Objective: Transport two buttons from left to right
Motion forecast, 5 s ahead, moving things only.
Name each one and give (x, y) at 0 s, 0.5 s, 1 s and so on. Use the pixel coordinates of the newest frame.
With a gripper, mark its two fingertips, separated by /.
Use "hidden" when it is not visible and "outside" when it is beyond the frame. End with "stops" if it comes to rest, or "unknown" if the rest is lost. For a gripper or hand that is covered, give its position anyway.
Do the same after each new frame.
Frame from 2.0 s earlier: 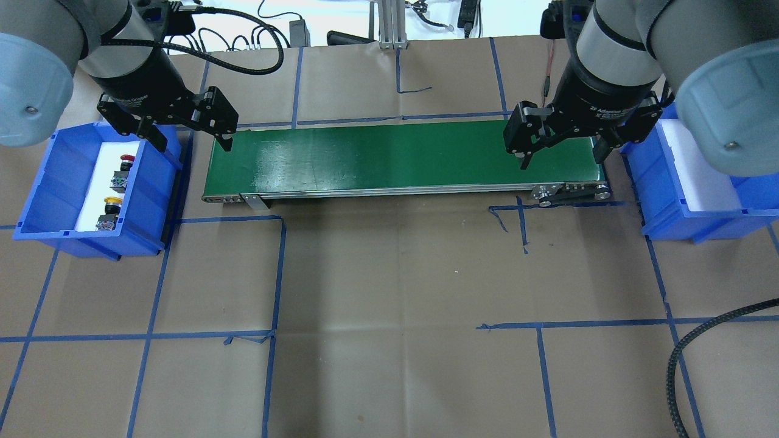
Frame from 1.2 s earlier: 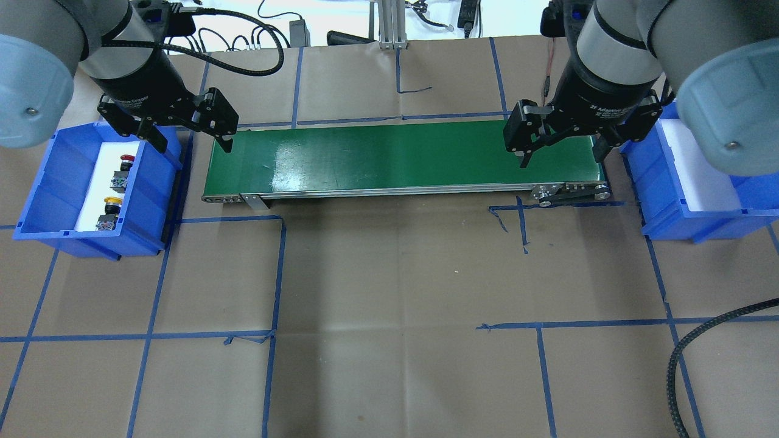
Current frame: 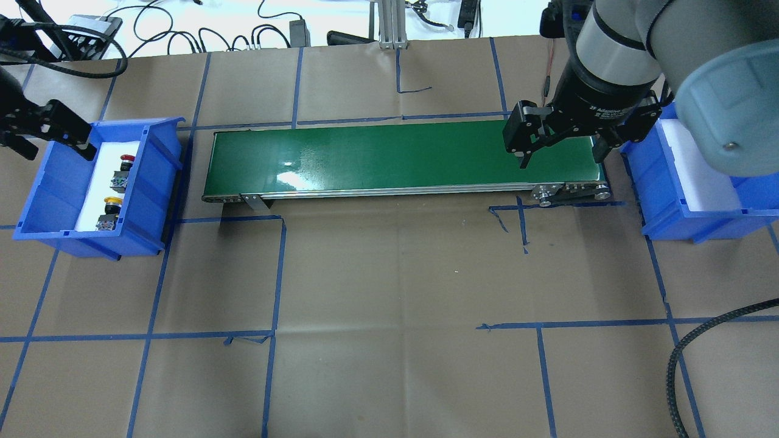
yellow-capped push button: (110, 214) (110, 214) (110, 214) (110, 214) (110, 214) (110, 214) (109, 214) (93, 201) (51, 169) (73, 134) (136, 112)
robot's left gripper: (39, 155)/(93, 155) (8, 172)/(56, 170) (32, 181)/(77, 178) (56, 196)/(99, 194) (78, 211)/(120, 210) (88, 218)/(128, 217) (98, 220)/(124, 218) (93, 212)/(111, 211) (44, 175)/(63, 173) (47, 132)/(67, 132) (146, 110)/(168, 110)

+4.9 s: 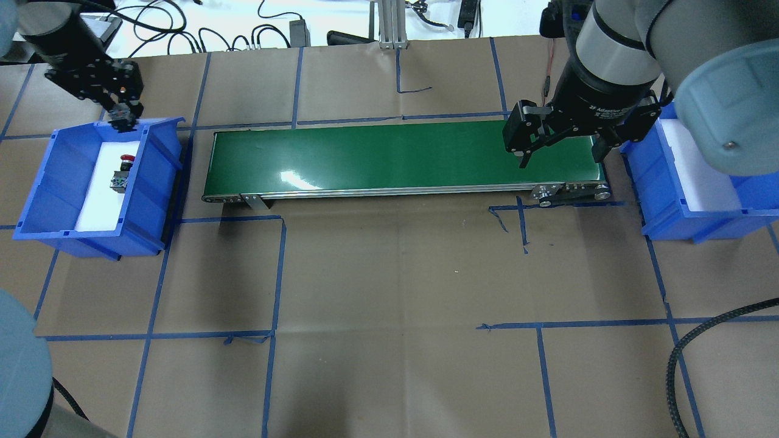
yellow-capped push button: (123, 112) (187, 111) (259, 141) (266, 149) (274, 152) (285, 153) (297, 153) (309, 152) (319, 151) (329, 150) (340, 150)
robot's left gripper: (125, 112)/(146, 112) (213, 117)/(234, 117) (252, 139)/(271, 138) (259, 153)/(278, 153) (249, 142)/(281, 142) (219, 103)/(267, 103) (173, 79)/(224, 81) (80, 88)/(128, 91) (44, 109)/(88, 114) (60, 126)/(100, 131) (86, 155)/(125, 160)

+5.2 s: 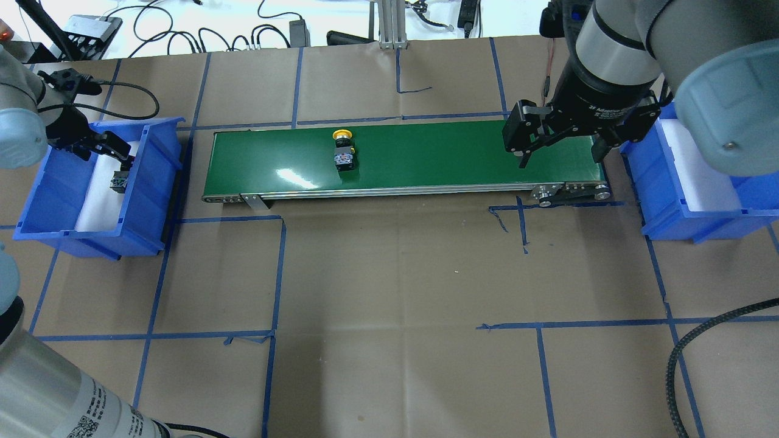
yellow-capped push button: (343, 150) (356, 149) (369, 149) (380, 148) (392, 147) (400, 147) (412, 147) (422, 146) (436, 146) (449, 145) (459, 144)
red-capped push button: (122, 173) (122, 173) (122, 173) (109, 164) (91, 152) (68, 139) (94, 129) (152, 121) (215, 128) (240, 145) (252, 153)
robot's left gripper: (93, 162)/(132, 167) (100, 167)/(138, 172) (105, 168)/(138, 172) (114, 167)/(128, 169) (97, 151)/(111, 152) (60, 128)/(76, 129) (88, 120)/(104, 120) (163, 111)/(180, 110) (211, 120)/(228, 118) (233, 138)/(249, 137) (247, 148)/(262, 147)
robot's right gripper: (524, 160)/(593, 156) (524, 160)/(593, 156) (524, 160)/(593, 156) (523, 160)/(592, 156) (521, 159)/(588, 155) (519, 153)/(586, 149) (516, 139)/(581, 135) (512, 126)/(575, 123) (526, 117)/(587, 117) (530, 111)/(591, 111) (521, 113)/(579, 112)

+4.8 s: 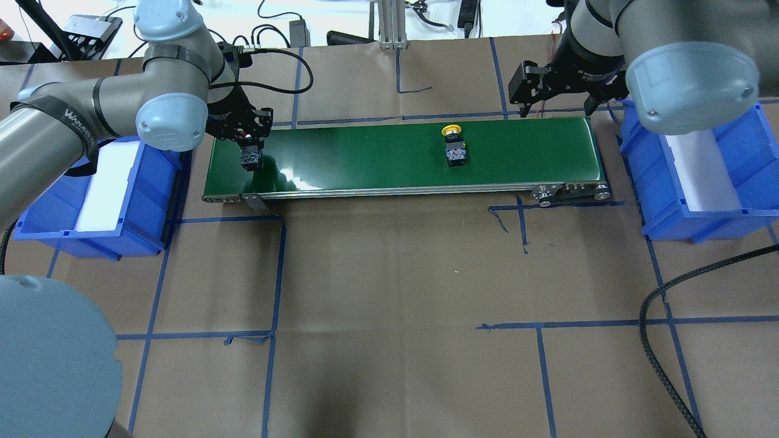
yellow-capped push button: (454, 145) (465, 144) (472, 144) (487, 144) (498, 143) (507, 142) (517, 140) (583, 111) (678, 85) (742, 115) (725, 156)
red-capped push button: (251, 152) (254, 154) (263, 158) (277, 158) (287, 157) (298, 157) (308, 157) (318, 156) (328, 156) (338, 156) (347, 155)
robot's left gripper: (244, 145)/(259, 143) (248, 149)/(263, 148) (238, 144)/(267, 142) (215, 133)/(261, 130) (191, 140)/(244, 136) (171, 153)/(230, 149) stops
robot's right gripper: (527, 110)/(586, 109) (516, 113)/(571, 112) (505, 118)/(556, 117) (481, 126)/(528, 129) (489, 136)/(534, 137) (490, 140)/(533, 140) (497, 148)/(528, 148) (541, 115)/(561, 115) (667, 76)/(690, 75) (723, 125)/(746, 124) (702, 174)/(724, 174)

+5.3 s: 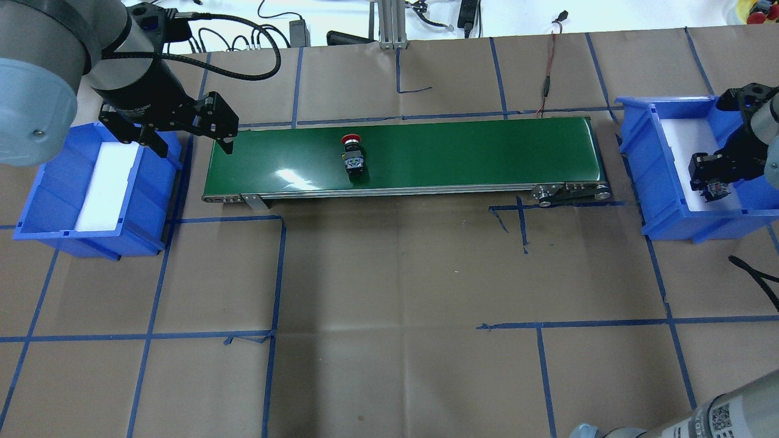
yellow-capped push button: (713, 183) (706, 185) (699, 188) stops
red-capped push button: (353, 155) (363, 154) (374, 154) (384, 153) (395, 152) (405, 152) (415, 151) (422, 151) (437, 151) (446, 151) (458, 150)
robot's right gripper: (696, 185)/(717, 185) (689, 193)/(710, 193) (685, 185)/(727, 185) (701, 154)/(752, 154) (686, 108)/(741, 111) (598, 87)/(656, 88) (560, 105)/(619, 109) (558, 108)/(618, 111) (558, 110)/(617, 113) (549, 125)/(607, 128) (536, 134)/(591, 136)

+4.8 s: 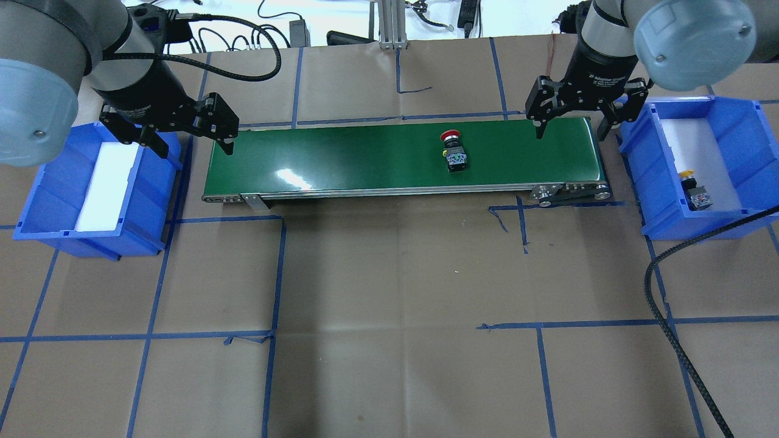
red-capped push button: (454, 150) (462, 150) (476, 150) (487, 150) (496, 148) (508, 148) (513, 148) (565, 130) (628, 122) (693, 116) (714, 123)
robot's right gripper: (544, 132)/(600, 135) (526, 125)/(580, 125) (511, 126)/(560, 123) (501, 135)/(547, 134) (497, 139)/(541, 138) (494, 142)/(536, 141) (502, 148)/(532, 146) (544, 135)/(564, 132) (651, 91)/(675, 89) (710, 101)/(732, 99) (697, 123)/(718, 121)

